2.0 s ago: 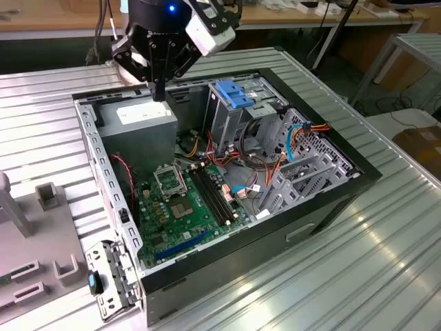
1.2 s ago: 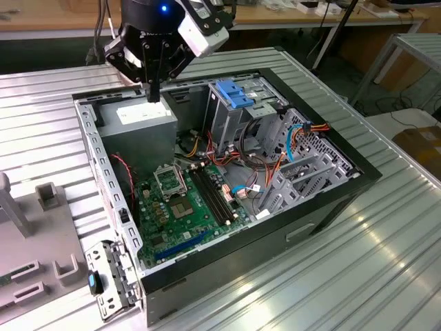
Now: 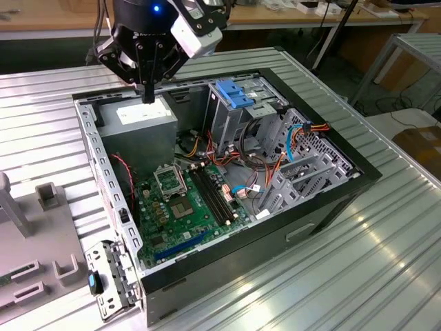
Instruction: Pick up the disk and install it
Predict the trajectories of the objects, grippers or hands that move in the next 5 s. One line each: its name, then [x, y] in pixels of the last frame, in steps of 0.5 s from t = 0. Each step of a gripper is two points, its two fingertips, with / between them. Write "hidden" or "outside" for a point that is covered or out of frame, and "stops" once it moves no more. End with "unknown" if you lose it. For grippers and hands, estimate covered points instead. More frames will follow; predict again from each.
gripper: [151, 101]/[151, 101] [150, 102]/[149, 102] [147, 102]/[146, 102] [143, 103]/[142, 103] [140, 103]/[140, 104] [136, 104]/[136, 104] [133, 105]/[132, 105] [130, 105]/[129, 105] [127, 106]/[127, 106] [122, 107]/[121, 107] [117, 108]/[117, 108]

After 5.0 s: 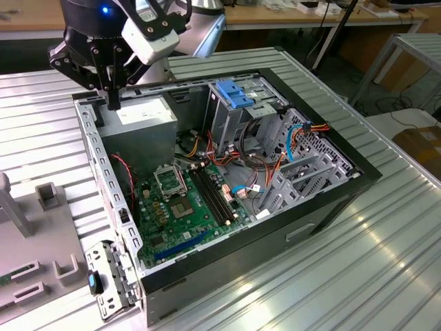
gripper: [117, 108]/[117, 108] [113, 109]/[113, 109] [93, 112]/[93, 113] [77, 116]/[76, 116] [57, 117]/[56, 117] [38, 115]/[38, 115] [12, 119]/[11, 119] outside outside outside outside

